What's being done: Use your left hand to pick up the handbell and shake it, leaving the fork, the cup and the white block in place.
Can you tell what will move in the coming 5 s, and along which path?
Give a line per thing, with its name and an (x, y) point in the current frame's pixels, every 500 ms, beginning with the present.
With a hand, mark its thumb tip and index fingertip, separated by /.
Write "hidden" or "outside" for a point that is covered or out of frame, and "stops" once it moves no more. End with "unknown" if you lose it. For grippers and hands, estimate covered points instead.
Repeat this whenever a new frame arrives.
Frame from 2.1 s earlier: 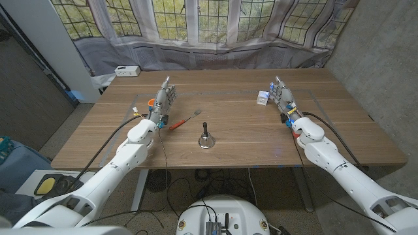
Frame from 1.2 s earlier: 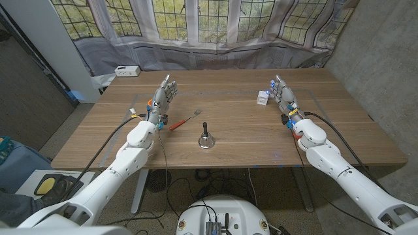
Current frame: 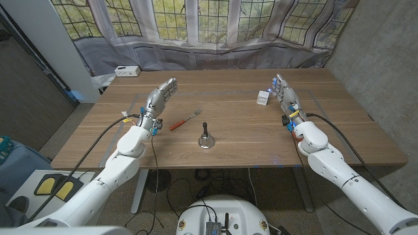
left robot hand: (173, 80)/(175, 78) (174, 82)/(176, 77) (177, 84)/(181, 78) (183, 88)/(188, 80) (189, 95)/(195, 83) (194, 104)/(198, 87) (197, 110)/(200, 92) (198, 111)/(203, 96) (198, 112)/(205, 101) (198, 115)/(209, 105) (198, 118)/(213, 108)

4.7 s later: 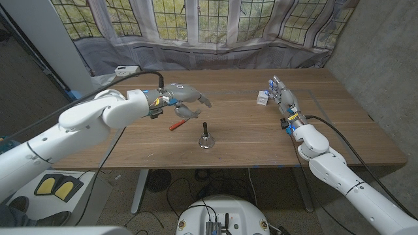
left robot hand: (198, 117)/(211, 106) (197, 119)/(214, 109) (198, 121)/(213, 113) (198, 124)/(213, 117) (198, 128)/(214, 121) (198, 131)/(214, 124) (200, 133)/(215, 127) (202, 133)/(216, 128) (203, 133)/(216, 130) stops

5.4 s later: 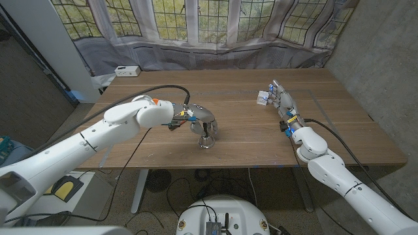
left robot hand: (204, 134)/(215, 133) (204, 133)/(212, 134) (204, 133)/(210, 133) (204, 132)/(210, 132) (203, 132)/(209, 132) (203, 131)/(209, 131) (203, 132)/(209, 132) (203, 132)/(209, 132) (204, 129)/(210, 129) (205, 127)/(211, 126) (205, 123)/(210, 122)

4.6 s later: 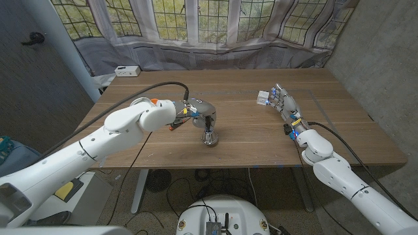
silver handbell with black handle: (210, 133) (209, 129) (209, 121) (207, 113) (205, 106) (209, 100) (220, 80) (221, 62) (214, 56) (202, 74) (180, 78)
left robot hand: (205, 126)/(211, 125) (204, 121)/(210, 121) (203, 115)/(209, 113) (201, 107)/(207, 105) (199, 99)/(205, 97) (201, 94)/(207, 91) (208, 76)/(214, 71) (207, 60)/(213, 55) (201, 55)/(207, 50) (192, 72)/(197, 67) (173, 75)/(179, 71)

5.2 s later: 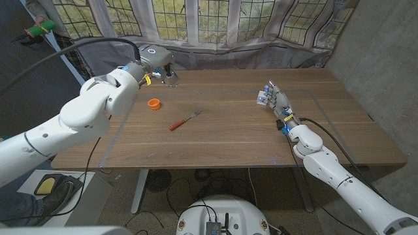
silver handbell with black handle: (170, 76) (154, 50) (159, 57) (178, 75) (208, 74) (222, 56) (226, 57) (213, 84) (181, 75) (145, 46) (142, 44)
left robot hand: (164, 73)/(170, 69) (150, 50)/(156, 46) (154, 55)/(160, 51) (172, 70)/(178, 67) (199, 71)/(205, 66) (209, 55)/(215, 49) (212, 55)/(218, 49) (204, 79)/(210, 75) (175, 73)/(181, 68) (142, 47)/(148, 43) (138, 43)/(144, 39)
right robot hand: (270, 82)/(266, 87) (271, 84)/(267, 89) (274, 83)/(270, 89) (277, 80)/(273, 85) (278, 80)/(274, 84) (279, 81)/(275, 85) (280, 81)/(275, 86) (279, 82)/(274, 87) (276, 84)/(272, 89) stops

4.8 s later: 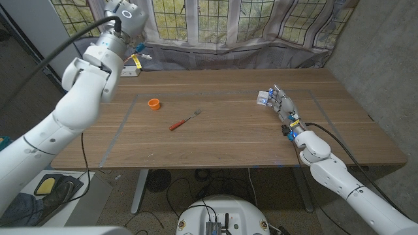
silver handbell with black handle: (135, 35) (153, 56) (172, 68) (178, 69) (185, 72) (192, 75) (198, 77) (201, 81) (204, 85) (207, 90) (207, 94)
left robot hand: (131, 36)/(138, 32) (147, 53)/(153, 49) (163, 63)/(168, 59) (168, 65)/(174, 60) (177, 66)/(183, 62) (186, 67)/(192, 64) (192, 69)/(198, 67) (196, 74)/(202, 71) (200, 79)/(206, 76) (203, 83)/(208, 81) (204, 87)/(209, 85)
right robot hand: (275, 86)/(270, 90) (276, 86)/(272, 91) (277, 86)/(272, 91) (278, 87)/(274, 91) (281, 88)/(276, 92) stops

